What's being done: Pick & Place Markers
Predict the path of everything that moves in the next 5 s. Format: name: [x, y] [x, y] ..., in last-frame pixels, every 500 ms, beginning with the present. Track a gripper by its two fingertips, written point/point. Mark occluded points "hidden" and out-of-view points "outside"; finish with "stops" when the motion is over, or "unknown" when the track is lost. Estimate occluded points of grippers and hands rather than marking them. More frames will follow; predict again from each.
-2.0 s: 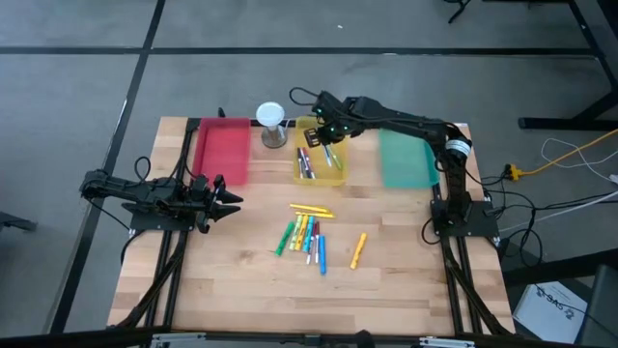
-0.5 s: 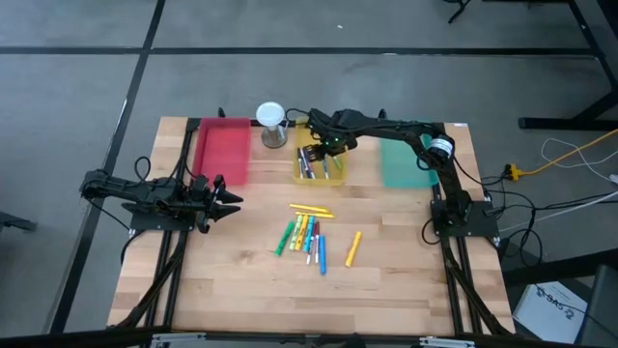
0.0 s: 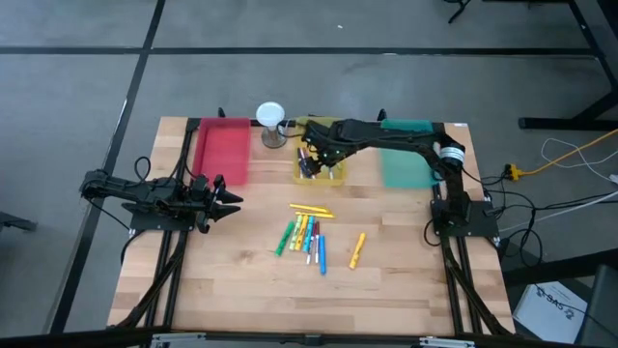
robot's right gripper: [312, 170]/[324, 163] [310, 212]/[320, 201] [312, 243]/[324, 233] [309, 251]/[323, 243] [313, 237]/[327, 229] [316, 238]/[329, 229] [317, 237]/[329, 228] [321, 236]/[333, 227] [320, 241]/[333, 232] stops

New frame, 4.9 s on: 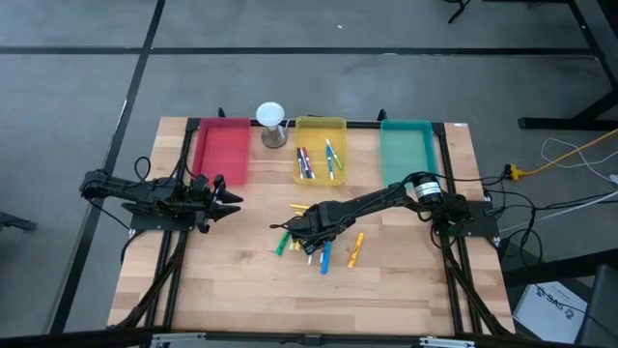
dark red and white pen: [323, 243] [324, 243] [326, 243] [328, 243] [329, 243] [329, 242] [324, 235] [314, 207] [316, 165] [324, 141] [324, 151]
thick blue marker: [326, 255] [327, 255] [332, 256] [344, 256] stops
robot's right gripper: [322, 239]/[332, 232] [324, 239]/[330, 234] [324, 238]/[329, 234] [325, 237]/[327, 236] [325, 237]/[326, 236] [325, 237]/[326, 236] [318, 231]/[320, 230] [310, 207]/[311, 206] [308, 159]/[309, 158] [320, 135]/[322, 134] [320, 149]/[321, 148]

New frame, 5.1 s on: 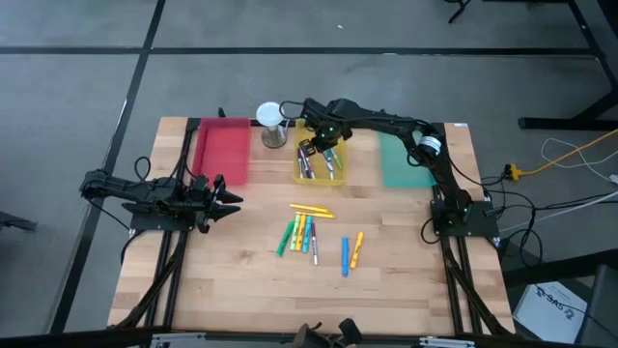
dark red and white pen: [323, 154] [319, 160] [315, 161] stops
robot's right gripper: [320, 149]/[322, 148] [314, 153]/[321, 150] [304, 180]/[310, 173] [302, 212]/[310, 205] [307, 228]/[316, 222] [312, 236]/[321, 231] [314, 239]/[323, 234] [318, 241]/[327, 236] [317, 243]/[326, 238] [318, 244]/[321, 242] [319, 246]/[320, 245]

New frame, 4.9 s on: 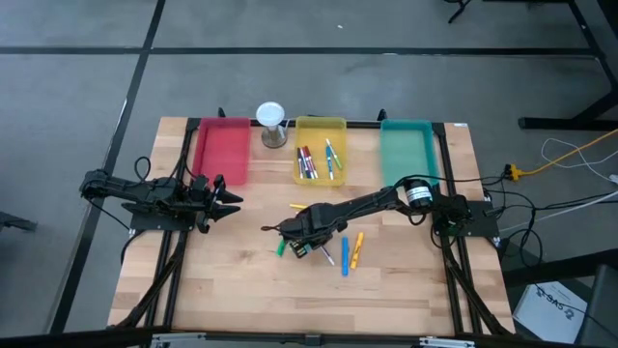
maroon and lilac pen: [323, 248] [322, 253] [321, 227] [320, 201] [319, 175] [323, 145] [323, 148] [321, 159] hidden [315, 159] [315, 159]
robot's right gripper: [319, 245]/[321, 244] [316, 247]/[318, 246] [315, 237]/[316, 236] [311, 199]/[313, 198] [313, 167]/[315, 166] [319, 136]/[321, 135] [320, 141]/[322, 140] [317, 146]/[326, 144] [308, 169]/[320, 164] [309, 217]/[319, 208] [316, 246]/[327, 236]

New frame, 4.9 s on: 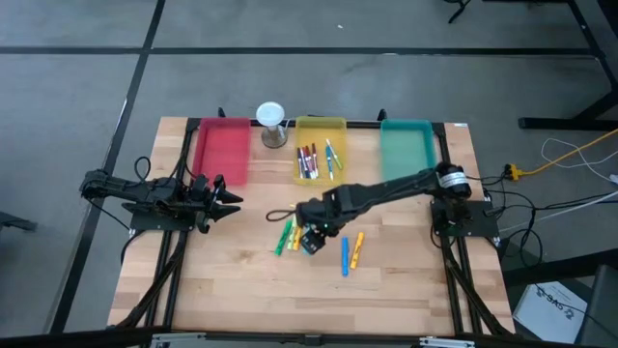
robot's right gripper: [315, 243]/[326, 233] [319, 249]/[331, 240] [329, 247]/[341, 237] [343, 249]/[355, 241] [345, 254]/[359, 250] [350, 252]/[365, 248] [353, 252]/[367, 249] [358, 252]/[372, 248] [358, 252]/[369, 250] stops

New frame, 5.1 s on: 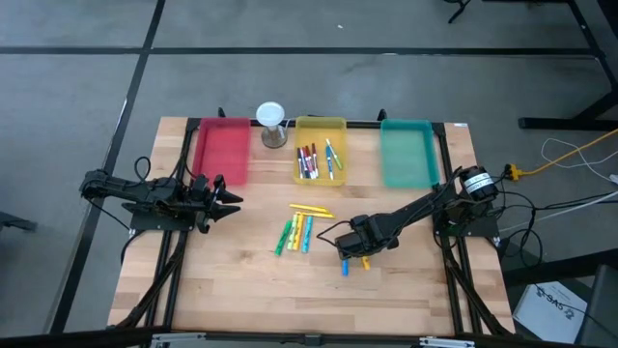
thick yellow marker: [363, 250] [363, 246] [363, 242] [365, 231] [377, 192] [386, 159] [401, 147] [407, 150] [398, 160] [396, 162] [399, 166]
robot's right gripper: [362, 252]/[365, 251] [362, 252]/[365, 251] [362, 252]/[366, 251] [359, 231]/[363, 230] [373, 193]/[376, 191] [384, 160]/[388, 159] [401, 144]/[404, 144] [406, 153]/[410, 152] [401, 153]/[413, 151] [384, 166]/[396, 164] [373, 198]/[384, 196]

